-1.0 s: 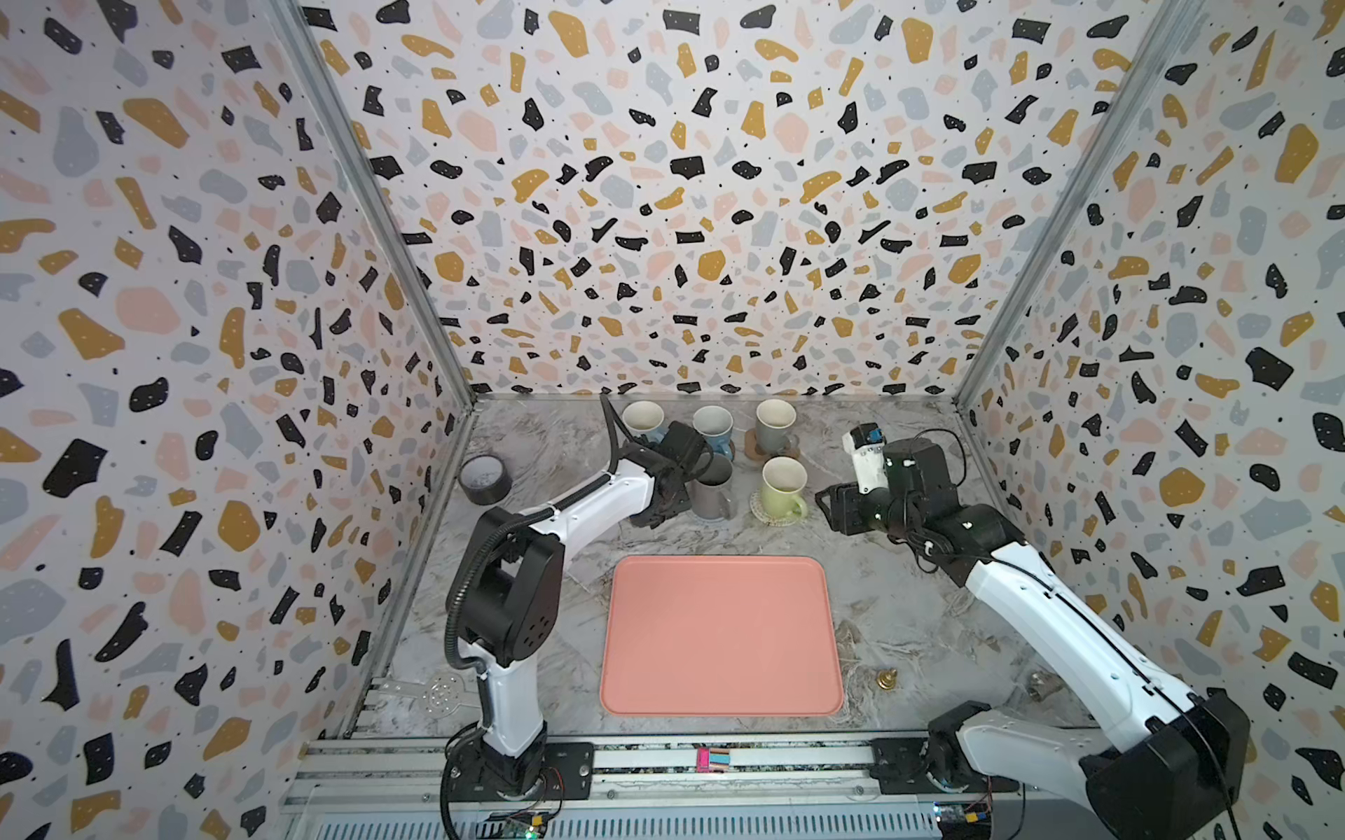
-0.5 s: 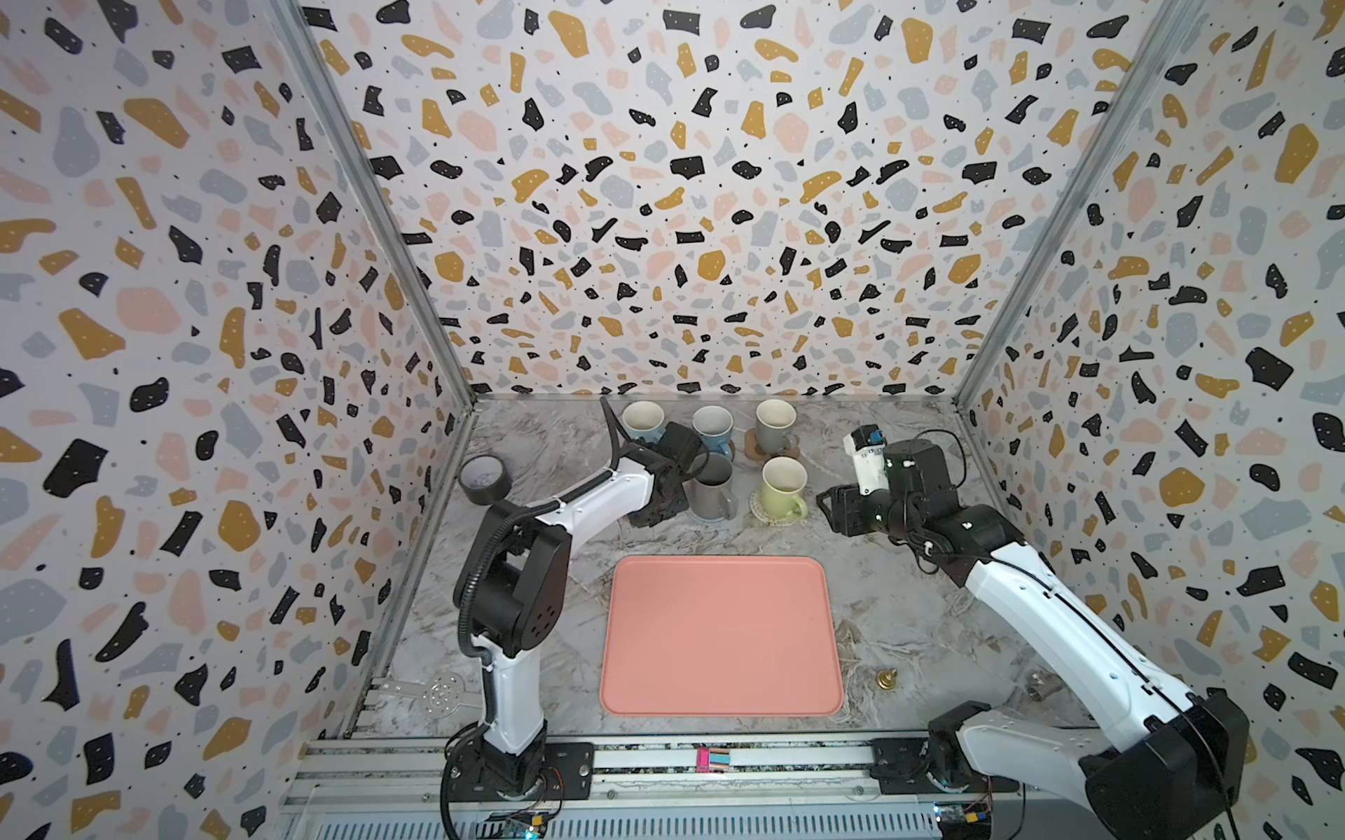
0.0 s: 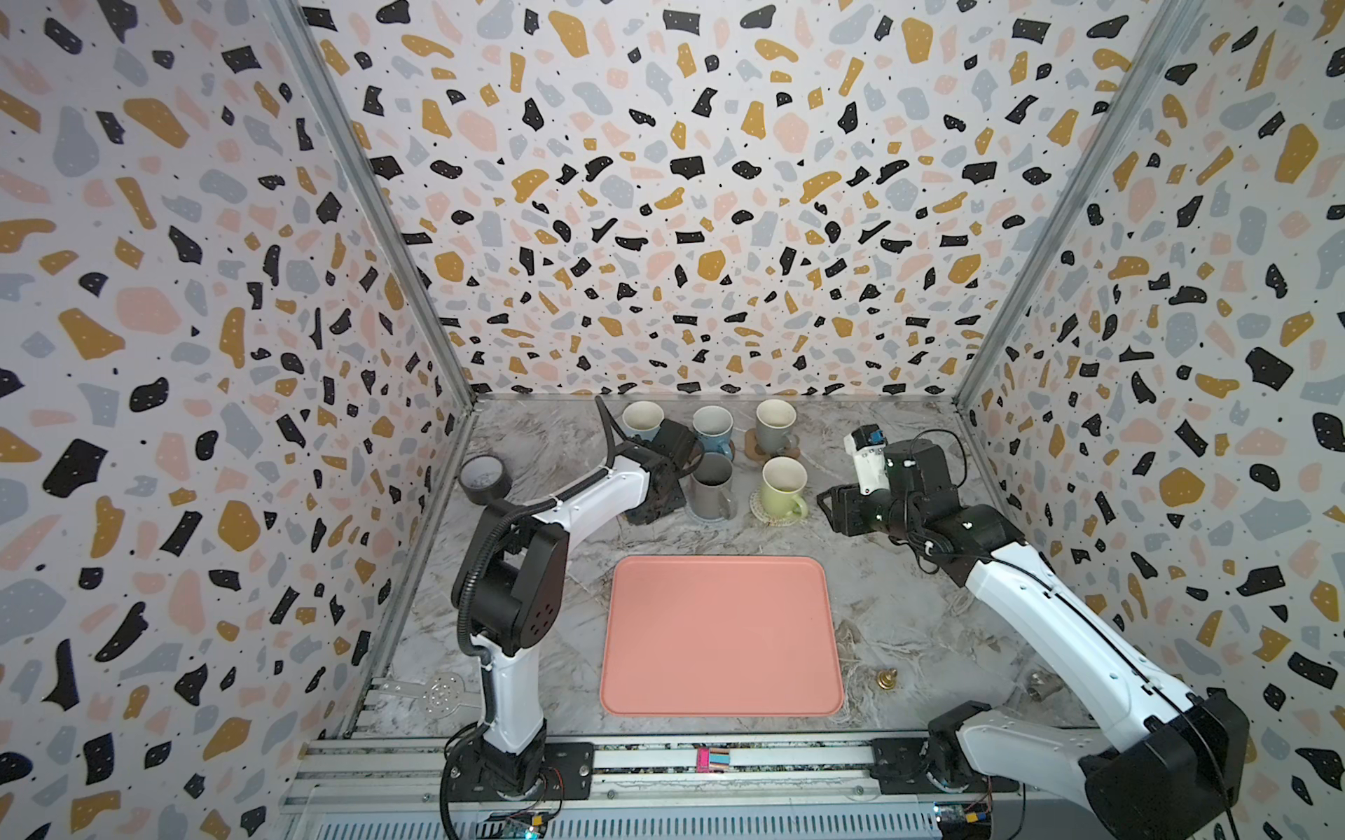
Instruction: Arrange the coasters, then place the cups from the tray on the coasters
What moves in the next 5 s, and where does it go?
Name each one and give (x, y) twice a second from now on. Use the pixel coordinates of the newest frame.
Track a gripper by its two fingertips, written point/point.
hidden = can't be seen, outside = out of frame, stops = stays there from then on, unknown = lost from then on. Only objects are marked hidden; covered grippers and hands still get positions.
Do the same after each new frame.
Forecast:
left gripper: (649, 496)/(672, 502) (649, 496)/(672, 502) (648, 496)/(672, 502) (647, 489)/(678, 496) (647, 483)/(682, 489) (633, 476)/(670, 486) (588, 486)/(629, 491) (547, 506)/(595, 502) (525, 511)/(584, 502) (514, 514)/(578, 504) (509, 520)/(572, 511)
right gripper: (817, 496)/(828, 519) (817, 496)/(828, 519) (817, 496)/(828, 519) (817, 496)/(828, 519) (817, 496)/(828, 519) (825, 489)/(836, 515) (862, 500)/(886, 516) (881, 523)/(926, 528) (879, 520)/(937, 523) stops

